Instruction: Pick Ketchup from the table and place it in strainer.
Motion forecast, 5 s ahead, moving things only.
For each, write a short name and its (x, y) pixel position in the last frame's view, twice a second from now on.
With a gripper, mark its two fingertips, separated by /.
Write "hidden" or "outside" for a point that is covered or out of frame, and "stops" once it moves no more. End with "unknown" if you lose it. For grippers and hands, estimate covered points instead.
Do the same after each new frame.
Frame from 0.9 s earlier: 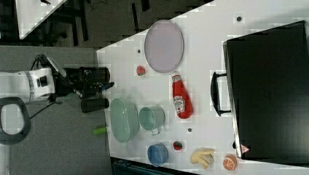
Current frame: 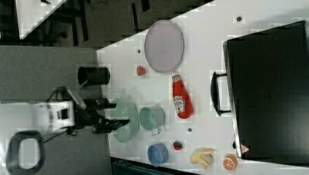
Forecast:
red ketchup bottle: (182, 98) (182, 98) (182, 98) (182, 98) (181, 97) (179, 95) (167, 98) (142, 103) (113, 107) (109, 112) (116, 118)
black robot gripper: (129, 121)/(116, 105) (147, 115)/(136, 104) (164, 108)/(156, 103) (178, 104)/(171, 102) (186, 101)/(180, 99) (185, 98)/(179, 97) (173, 100)/(168, 98) (148, 105)/(142, 103) (120, 111)/(114, 109) (113, 115)/(108, 114) (117, 119)/(113, 118)

